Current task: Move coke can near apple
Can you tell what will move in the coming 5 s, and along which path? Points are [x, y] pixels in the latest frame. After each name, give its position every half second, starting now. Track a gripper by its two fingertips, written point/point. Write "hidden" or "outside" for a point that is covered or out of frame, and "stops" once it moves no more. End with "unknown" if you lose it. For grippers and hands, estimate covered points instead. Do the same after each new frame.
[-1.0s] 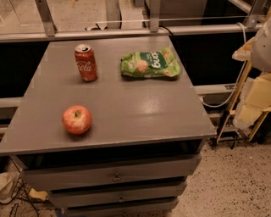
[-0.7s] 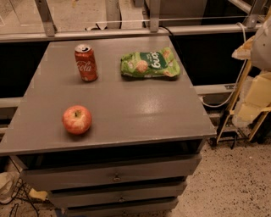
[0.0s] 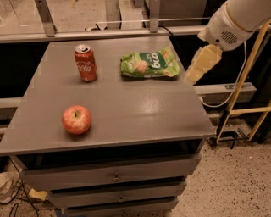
red Coca-Cola can: [86, 63] [86, 63] [86, 63] [86, 63] [86, 63] [86, 63] [86, 63] [86, 63] [86, 63] [86, 61] [89, 57]
robot gripper with yellow fingers: [187, 82]/[199, 36] [171, 70]/[187, 30] [165, 65]/[182, 28] [134, 68]/[154, 26] [113, 66]/[131, 29] [98, 68]/[115, 34] [86, 69]/[103, 37] [78, 69]/[93, 41] [74, 67]/[83, 50] [76, 63]/[80, 51] [81, 58]/[83, 49]

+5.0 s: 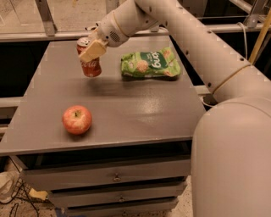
red Coca-Cola can: [89, 57] [95, 63] [98, 70] [100, 77] [101, 84] [100, 86] [99, 90] [97, 92] [97, 92] stops
robot gripper with yellow fingers: [81, 58]/[83, 49] [88, 64]/[90, 53] [91, 71]/[93, 59] [92, 79]/[94, 65] [93, 86]/[95, 71] [92, 89]/[94, 74] [91, 92]/[93, 77] [89, 94]/[91, 79] [88, 94]/[90, 79] [86, 96]/[90, 79] [91, 103]/[93, 70]

